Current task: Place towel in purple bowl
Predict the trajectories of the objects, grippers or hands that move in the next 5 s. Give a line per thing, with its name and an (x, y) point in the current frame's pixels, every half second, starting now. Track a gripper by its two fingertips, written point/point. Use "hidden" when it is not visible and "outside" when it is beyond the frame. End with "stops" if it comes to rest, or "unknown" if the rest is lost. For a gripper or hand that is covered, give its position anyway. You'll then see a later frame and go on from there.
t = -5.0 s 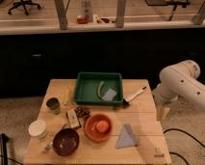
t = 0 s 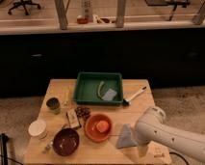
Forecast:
grey folded towel: (127, 137) (127, 137) (127, 137) (127, 137) (127, 137) (126, 138) (125, 138) (124, 139) (124, 140) (123, 140) (122, 141)
robot's right gripper: (142, 155)/(132, 130) (141, 155)/(131, 131) (141, 155)/(131, 131) (140, 155)/(131, 131) (139, 154)/(129, 130) (135, 149)/(127, 131) (132, 142)/(129, 137) (132, 140)/(131, 138) (133, 138)/(132, 136) (132, 138)/(131, 136) (129, 138)/(128, 137)

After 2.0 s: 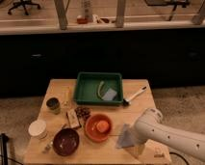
grey folded towel: (127, 137) (126, 138) (125, 138) (124, 139) (124, 140) (123, 140) (122, 141) (116, 141) (111, 141) (105, 141) (100, 141)
robot's right gripper: (139, 154)/(129, 130) (135, 149)/(127, 131) (132, 142)/(129, 137) (132, 140)/(131, 138) (133, 138)/(132, 136) (132, 138)/(131, 136) (129, 138)/(128, 137) (124, 139)/(123, 137) (120, 139)/(119, 137) (113, 139)/(112, 137) (105, 138)/(104, 136)

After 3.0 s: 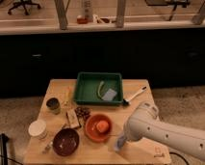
grey folded towel: (122, 141) (116, 141) (111, 141) (105, 141) (100, 141) (94, 141) (89, 142) (84, 142) (78, 142) (73, 142) (67, 142)
robot's right gripper: (129, 138)/(128, 137) (124, 139)/(123, 137) (120, 139)/(119, 137) (113, 139)/(112, 137) (105, 138)/(104, 136) (98, 138)/(97, 136) (88, 139)/(87, 138) (81, 139)/(80, 138) (77, 137)/(76, 136) (75, 136)/(74, 135) (75, 136)/(74, 135)

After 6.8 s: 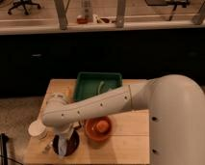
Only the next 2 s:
robot's right gripper: (67, 139)/(65, 139) (66, 140)/(64, 140) (65, 141)/(64, 140) (69, 142)/(58, 141) (76, 142)/(51, 140)

